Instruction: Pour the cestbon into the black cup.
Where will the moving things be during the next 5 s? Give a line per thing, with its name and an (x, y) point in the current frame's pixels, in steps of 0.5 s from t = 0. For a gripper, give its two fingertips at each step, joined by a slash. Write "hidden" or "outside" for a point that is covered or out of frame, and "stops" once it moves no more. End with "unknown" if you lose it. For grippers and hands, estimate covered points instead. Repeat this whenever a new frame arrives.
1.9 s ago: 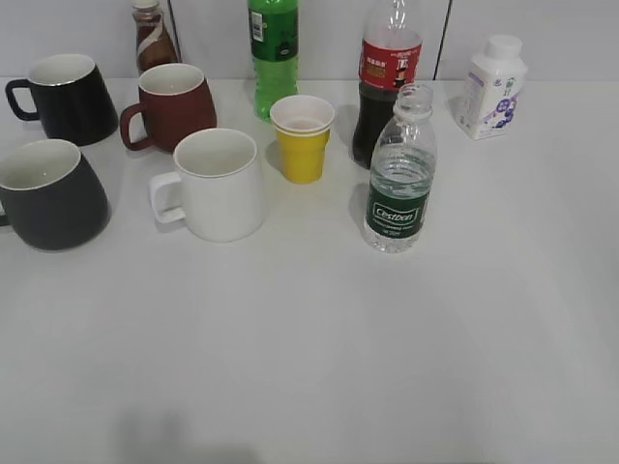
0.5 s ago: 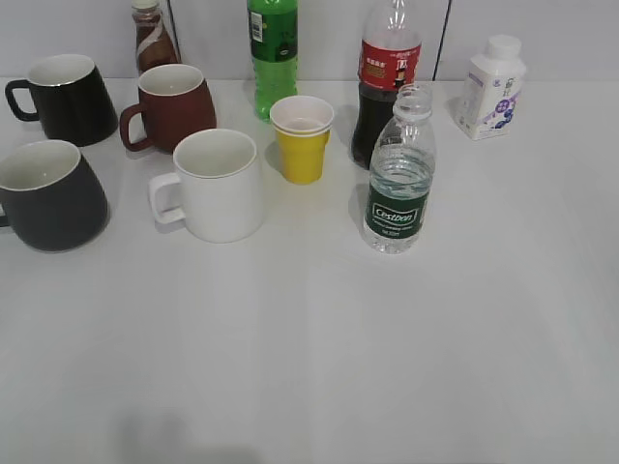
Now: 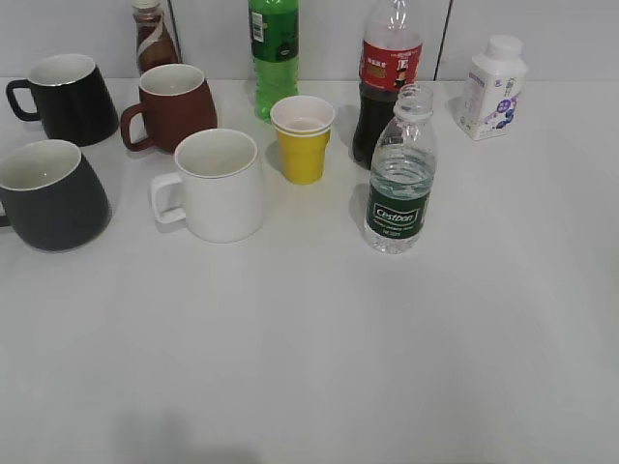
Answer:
dark gray mug: (50, 195) (50, 195) (50, 195) (50, 195) (50, 195) (49, 195) (47, 195) (42, 182) (32, 156) (22, 131) (22, 126)
robot's left gripper: outside outside outside outside outside outside outside/(0, 195) outside outside outside outside
robot's right gripper: outside outside outside outside outside outside outside outside outside (565, 119)/(613, 100) (546, 120)/(589, 116)

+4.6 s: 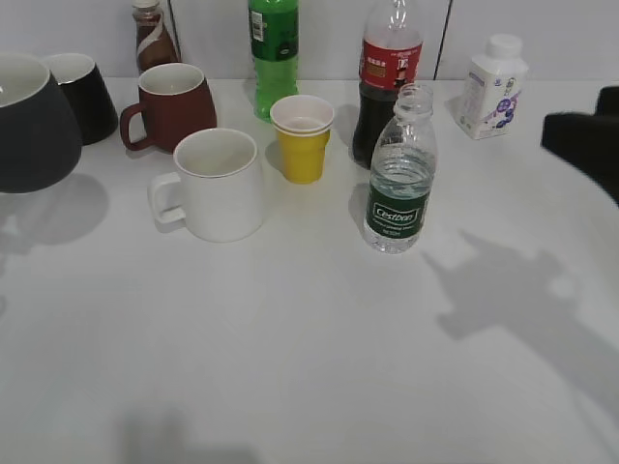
dark gray mug: (19, 124) (24, 127) (28, 131) (38, 137) (127, 184) (198, 204) (215, 209) (220, 207) (217, 198) (216, 199) (199, 187)
clear Cestbon water bottle: (400, 174) (402, 173) (403, 172) (402, 168) (359, 121) (311, 87) (304, 70) (306, 38) (307, 25) (305, 8) (316, 33)
robot's left gripper: outside outside outside outside (110, 157)/(113, 159) (149, 153)/(153, 155) (183, 154)/(187, 157) (184, 154)/(187, 157) (177, 140)/(181, 143) (177, 140)/(181, 143) (162, 132)/(166, 135)
robot's right gripper: (547, 140)/(593, 117) (519, 134)/(564, 126) (414, 199)/(477, 175) (368, 190)/(404, 180) (342, 139)/(371, 101) (295, 111)/(302, 51) (302, 105)/(295, 45) (300, 28)/outside (301, 10)/outside outside (300, 57)/outside

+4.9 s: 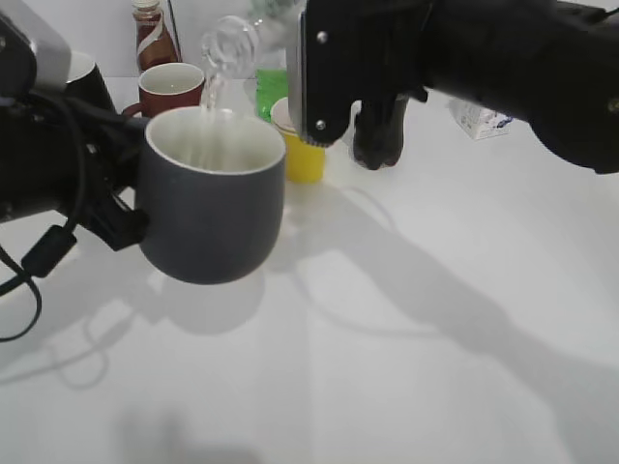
dark gray mug: (208, 194) (150, 150) (93, 105) (84, 138) (96, 178) (97, 182) stops
clear Cestbon water bottle: (308, 31) (363, 42) (419, 53) (439, 65) (438, 70) (438, 70) (437, 71) (411, 103) (403, 128) (394, 154) (392, 160)
robot's left gripper: (166, 135)/(170, 138) (136, 93)/(140, 96) (14, 50)/(19, 51) (40, 129)/(43, 130) (52, 164)/(55, 164) (47, 165)/(66, 168) (34, 175)/(55, 179) (25, 198)/(47, 202) (12, 206)/(41, 211) outside/(18, 176) outside/(12, 149)
robot's right gripper: (302, 43)/outside (299, 38)/(342, 7) (398, 44)/(441, 33) (399, 84)/(440, 71) (399, 84)/(439, 71) (399, 83)/(439, 70) (397, 85)/(438, 73) (372, 130)/(408, 120) (361, 152)/(394, 142) (360, 186)/(392, 172) (355, 167)/(404, 144)

